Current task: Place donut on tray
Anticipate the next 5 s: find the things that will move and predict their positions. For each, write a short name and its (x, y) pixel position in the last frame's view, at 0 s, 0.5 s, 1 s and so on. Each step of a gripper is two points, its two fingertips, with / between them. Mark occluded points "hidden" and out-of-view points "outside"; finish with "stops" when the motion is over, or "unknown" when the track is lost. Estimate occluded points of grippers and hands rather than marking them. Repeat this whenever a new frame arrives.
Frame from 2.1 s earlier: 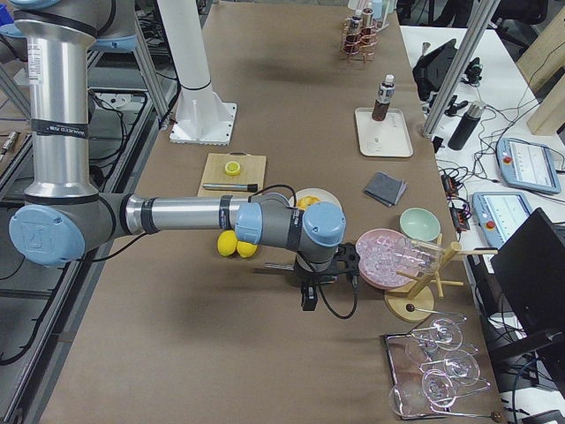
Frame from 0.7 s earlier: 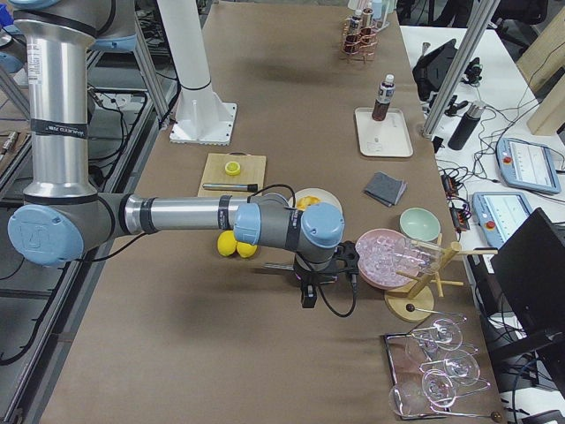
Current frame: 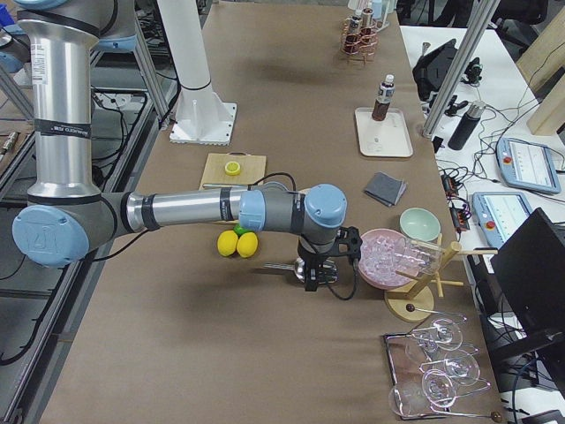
white round plate: (314, 211) (314, 211) (314, 211) (314, 211) (314, 211) (314, 211) (314, 211) (315, 209) (319, 193) (323, 178) (335, 163)
black robot gripper: (311, 291)/(312, 285) (317, 253)/(318, 248) (321, 239)/(322, 233) (319, 239)/(320, 234) (316, 242)/(317, 236) (314, 244)/(315, 239) (312, 244)/(313, 238) (310, 238)/(311, 233) (315, 223)/(316, 217) (320, 207)/(321, 202) (331, 191)/(332, 186)

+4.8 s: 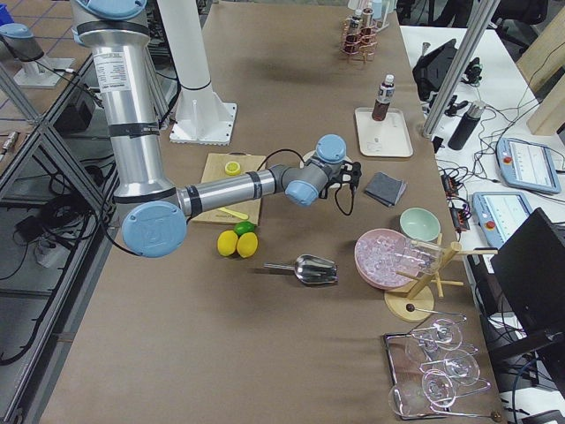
white round plate: (326, 170) (346, 154) (367, 139) (378, 133) (382, 134) stops
black robot gripper: (323, 199)/(324, 193) (340, 181)/(342, 177) (358, 164)/(359, 160) (369, 154)/(369, 150) (376, 148)/(374, 144) (379, 147)/(376, 144) (379, 150)/(376, 147) (374, 157)/(373, 153) (356, 188)/(356, 184) (327, 242)/(328, 237) (307, 295)/(308, 289)

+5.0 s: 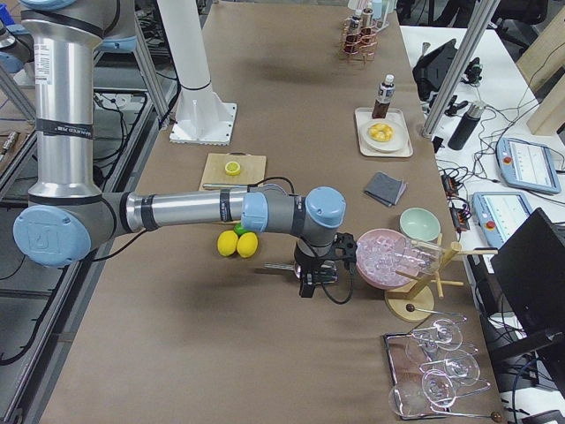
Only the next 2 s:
black robot gripper: (305, 298)/(307, 292) (303, 308)/(305, 303) (301, 319)/(302, 313) stops

